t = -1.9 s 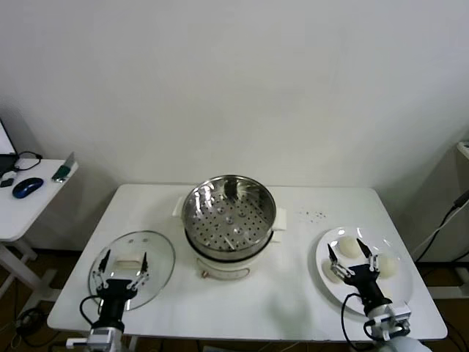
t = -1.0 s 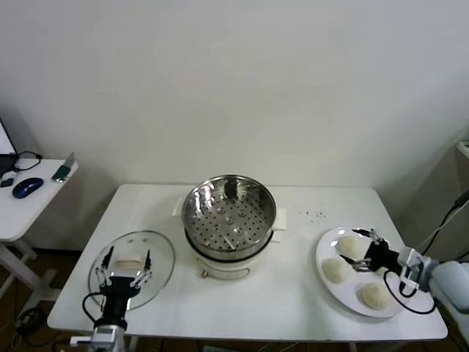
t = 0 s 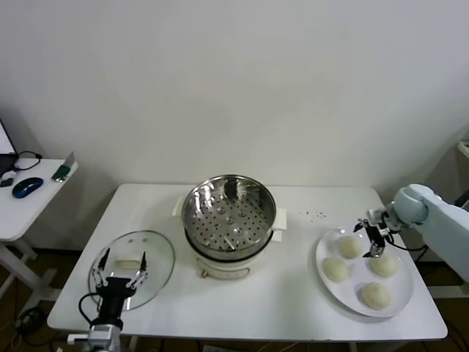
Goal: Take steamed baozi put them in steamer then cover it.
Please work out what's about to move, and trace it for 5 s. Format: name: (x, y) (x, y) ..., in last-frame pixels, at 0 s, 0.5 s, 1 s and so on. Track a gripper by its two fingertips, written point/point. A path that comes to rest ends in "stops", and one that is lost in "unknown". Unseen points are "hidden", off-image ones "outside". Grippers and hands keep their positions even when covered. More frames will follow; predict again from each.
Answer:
white baozi: (350, 246) (350, 246) (344, 235) (338, 223) (310, 192) (263, 179) (240, 187) (232, 199) stops
robot's left gripper: (108, 248)/(143, 251) (105, 249)/(140, 252) (104, 252)/(138, 255) (104, 253)/(139, 256) (105, 257)/(140, 260) (108, 256)/(142, 259) (104, 261)/(139, 264) (105, 264)/(139, 266) stops
robot's right gripper: (355, 232)/(364, 257) (348, 234)/(358, 257) (348, 238)/(356, 257) (337, 220)/(348, 238) (295, 176)/(313, 188) (242, 176)/(264, 179) (221, 192)/(242, 192) (222, 200)/(243, 201) (222, 195)/(248, 196) (252, 171)/(277, 184) (311, 194)/(324, 219)

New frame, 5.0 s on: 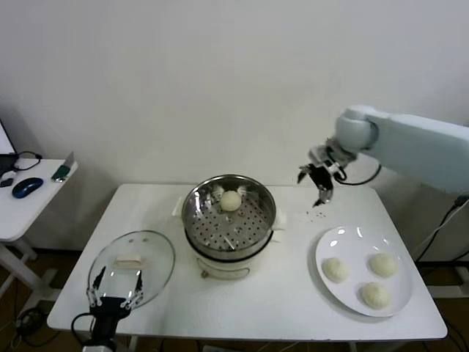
white baozi: (335, 269) (335, 269) (335, 269) (335, 269) (335, 252) (324, 214) (274, 179) (230, 190) (214, 208) (209, 219) (207, 221)
robot's left gripper: (104, 266)/(139, 269) (103, 270)/(138, 274) (103, 274)/(138, 277) (103, 275)/(138, 278) (102, 277)/(137, 280) (106, 275)/(141, 278) (106, 275)/(142, 279) (104, 274)/(140, 277) (100, 271)/(137, 274) stops
robot's right gripper: (311, 194)/(324, 219) (335, 238)/(344, 264) (339, 256)/(347, 282) (334, 260)/(341, 284) (334, 254)/(340, 276) (323, 194)/(326, 216) (267, 164)/(268, 186) (226, 185)/(228, 207) (211, 208)/(213, 229) (213, 206)/(215, 230) (251, 190)/(258, 215)

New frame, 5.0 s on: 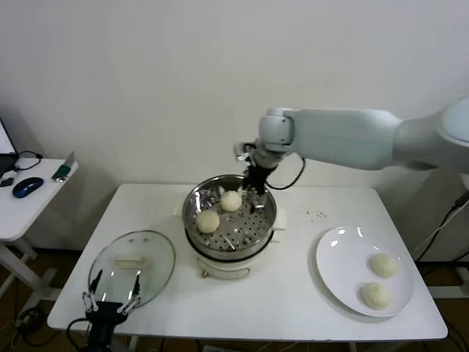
white baozi: (375, 296) (375, 296) (375, 296) (375, 296) (375, 293) (373, 280) (330, 237) (281, 194) (241, 216) (233, 236) (233, 236)
robot's left gripper: (101, 269)/(137, 273) (106, 270)/(141, 274) (107, 272)/(142, 276) (107, 275)/(142, 279) (106, 275)/(142, 279) (107, 276)/(142, 280) (107, 276)/(142, 280) (113, 274)/(147, 279) stops
robot's right gripper: (256, 191)/(263, 215) (321, 220)/(331, 247) (358, 263)/(371, 292) (367, 279)/(380, 308) (373, 282)/(384, 308) (368, 272)/(380, 294) (324, 212)/(344, 226) (265, 192)/(288, 198) (229, 220)/(253, 220) (224, 238)/(249, 237) (220, 232)/(249, 230)

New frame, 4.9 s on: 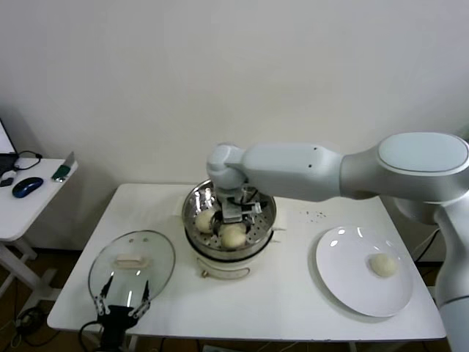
white baozi: (383, 265) (383, 265) (383, 265) (383, 265) (383, 265) (382, 265) (380, 262) (366, 242) (328, 197) (292, 198) (255, 199)
robot's left gripper: (112, 275)/(146, 279) (116, 273)/(150, 277) (117, 272)/(150, 278) (116, 275)/(150, 280) (114, 279)/(148, 284) (113, 281)/(147, 286) (113, 280)/(146, 285) (113, 279)/(147, 283) (121, 279)/(155, 284) (131, 275)/(165, 282) (136, 276)/(169, 282)
robot's right gripper: (220, 234)/(249, 232) (244, 195)/(272, 204) (310, 189)/(326, 213) (365, 235)/(376, 262) (385, 251)/(397, 278) (384, 251)/(395, 278) (381, 255)/(392, 279) (369, 241)/(376, 261) (325, 182)/(328, 202) (278, 172)/(280, 192) (256, 191)/(260, 211)

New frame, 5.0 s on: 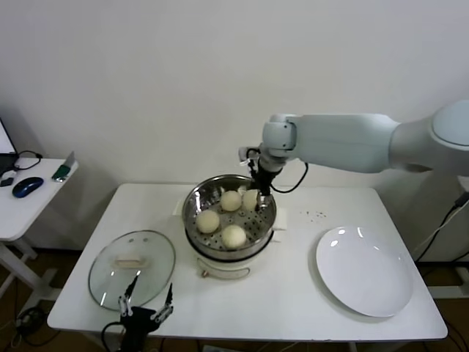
white baozi: (253, 199) (252, 210) (251, 216) stops
robot's left gripper: (137, 275)/(170, 282) (133, 276)/(166, 283) (130, 279)/(164, 285) (126, 277)/(160, 283) (122, 269)/(156, 275) (116, 260)/(152, 265) (101, 250)/(137, 257) (123, 242)/(139, 261) (129, 250)/(133, 269) (129, 242)/(132, 259) (127, 236)/(130, 250)
robot's right gripper: (256, 192)/(260, 212) (252, 205)/(257, 224) (254, 202)/(259, 225) (257, 181)/(261, 205) (268, 158)/(265, 184) (294, 162)/(281, 185) (316, 173)/(295, 188) (348, 201)/(323, 207) (362, 223)/(336, 226) (371, 227)/(344, 229) (367, 230)/(340, 233)

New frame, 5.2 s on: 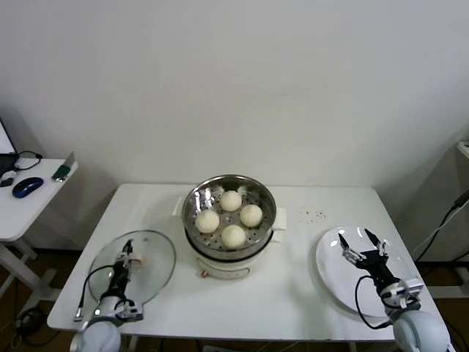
glass lid with cream handle: (132, 269) (122, 262) (104, 238) (125, 216) (172, 206) (201, 204) (218, 207) (228, 209) stops
robot's left gripper: (129, 239)/(131, 248) (126, 239)/(126, 241) (105, 216)/(106, 218) (107, 183)/(108, 185) (162, 176)/(163, 179) (207, 173)/(207, 176) (225, 179)/(225, 181) (225, 182)/(225, 184) (228, 183)/(228, 185) (227, 185)/(227, 187) (225, 182)/(226, 195)
robot's right gripper: (366, 231)/(339, 234) (365, 230)/(339, 234) (365, 224)/(338, 229) (355, 218)/(330, 223) (351, 218)/(326, 224) (358, 221)/(333, 226) (363, 223)/(337, 228) stops

